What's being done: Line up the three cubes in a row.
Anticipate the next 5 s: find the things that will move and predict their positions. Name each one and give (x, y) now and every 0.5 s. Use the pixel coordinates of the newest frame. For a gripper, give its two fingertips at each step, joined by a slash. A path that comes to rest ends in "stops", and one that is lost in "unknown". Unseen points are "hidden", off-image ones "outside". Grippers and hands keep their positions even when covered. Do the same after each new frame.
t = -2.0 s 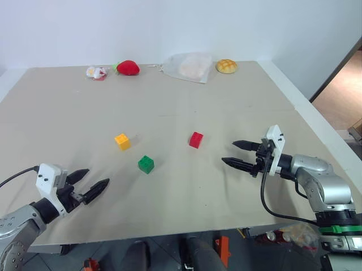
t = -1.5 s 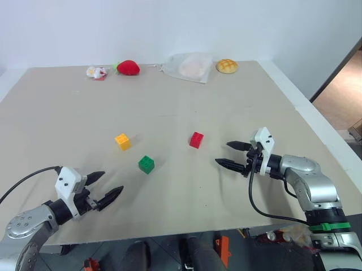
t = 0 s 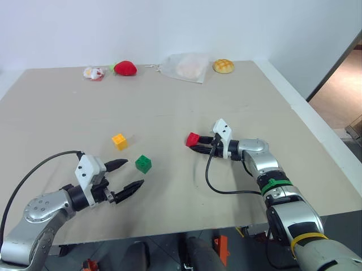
red cube: (192, 140) (203, 151) (209, 160) (205, 166) (207, 165) (205, 163) (206, 165) stops
green cube: (143, 164) (141, 165) (139, 165) (137, 165) (139, 165) (137, 165) (139, 164) (142, 162) (154, 152) (176, 164) (184, 167)
left gripper: (128, 160)/(144, 180) (124, 157)/(141, 176) (121, 154)/(137, 172) (119, 156)/(136, 173) (115, 168)/(132, 183) (121, 164)/(138, 177) (129, 159)/(144, 170) (137, 160)/(149, 167) (150, 151)/(161, 158) (173, 160)/(180, 170) (181, 162)/(187, 175)
right gripper: (196, 138)/(189, 147) (206, 147)/(201, 158) (212, 155)/(208, 168) (208, 160)/(204, 174) (203, 156)/(206, 176) (201, 122)/(204, 147) (197, 127)/(198, 151) (196, 127)/(196, 152) (197, 130)/(197, 154) (221, 146)/(219, 167) (224, 144)/(220, 164)

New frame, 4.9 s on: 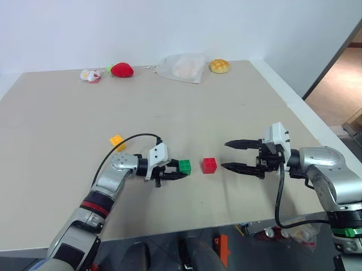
yellow cube: (118, 143) (115, 144) (111, 145) (110, 145) (110, 145) (111, 145) (114, 142) (114, 141) (136, 153) (147, 164) (154, 168)
left gripper: (181, 163)/(188, 174) (180, 159)/(186, 176) (142, 153)/(153, 169) (105, 160)/(122, 168) (85, 157)/(104, 162) (96, 148)/(112, 154) (104, 142)/(119, 148) (109, 142)/(121, 146) (132, 151)/(141, 160) (143, 162)/(152, 172) (151, 166)/(159, 177)
right gripper: (224, 145)/(221, 165) (222, 141)/(218, 161) (215, 136)/(212, 157) (203, 132)/(201, 154) (195, 130)/(194, 152) (191, 126)/(187, 150) (190, 124)/(186, 148) (191, 123)/(187, 147) (195, 129)/(193, 154) (198, 129)/(196, 152) (200, 129)/(197, 151)

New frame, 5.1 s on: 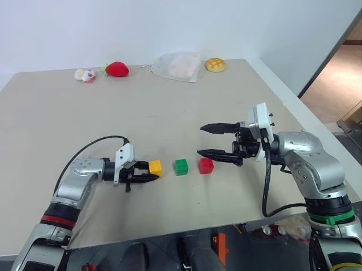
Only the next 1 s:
left gripper: (152, 165)/(159, 177) (149, 162)/(153, 185) (98, 164)/(111, 182)
right gripper: (200, 129)/(197, 151) (200, 128)/(197, 151) (223, 136)/(217, 155)

